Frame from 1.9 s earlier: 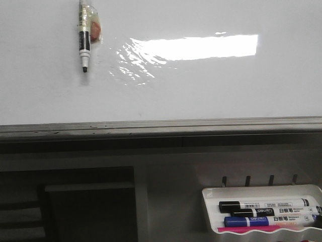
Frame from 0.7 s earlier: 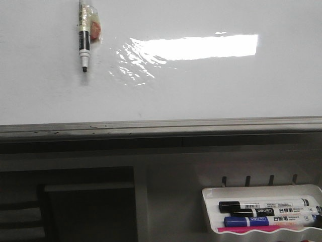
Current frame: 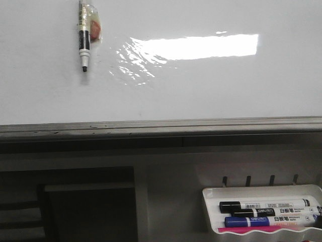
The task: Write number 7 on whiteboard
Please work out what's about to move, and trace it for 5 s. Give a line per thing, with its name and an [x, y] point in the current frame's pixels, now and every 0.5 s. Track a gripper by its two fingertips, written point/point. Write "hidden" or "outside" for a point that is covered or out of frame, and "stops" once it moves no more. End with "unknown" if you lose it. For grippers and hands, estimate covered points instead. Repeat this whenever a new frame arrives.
black whiteboard marker with taped red magnet: [85, 33] [85, 33] [85, 33] [85, 33] [85, 33] [93, 32] [131, 41] [188, 60] [189, 54] [186, 52] [199, 12]
left gripper: outside outside outside [77, 28]/[39, 39] [85, 37]/[61, 42] [99, 46]/[85, 45] [131, 65]/[117, 60] [174, 99]/[160, 87] [177, 92]/[162, 81] [182, 78]/[162, 69] outside
right gripper: outside outside outside outside outside outside outside [253, 16]/[240, 2] [227, 34]/[213, 12] [221, 39]/[206, 14] outside

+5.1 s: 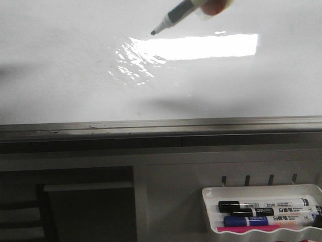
black whiteboard marker with taped red magnet: [202, 2] hidden [209, 9] [248, 11] [247, 38] [225, 3] [216, 11] [212, 11] [201, 6] [49, 4] [76, 33]
left gripper: outside outside outside outside outside outside [222, 22]/[191, 16] [210, 36]/[187, 29] [203, 30]/[184, 25] [59, 9]/[41, 11] [85, 42]/[69, 44]
right gripper: outside outside [235, 3]/[228, 0] [277, 4]/[267, 0] [285, 48]/[273, 37] outside outside outside [263, 4]/[251, 0] [309, 4]/[302, 0] [304, 5]/[298, 0]

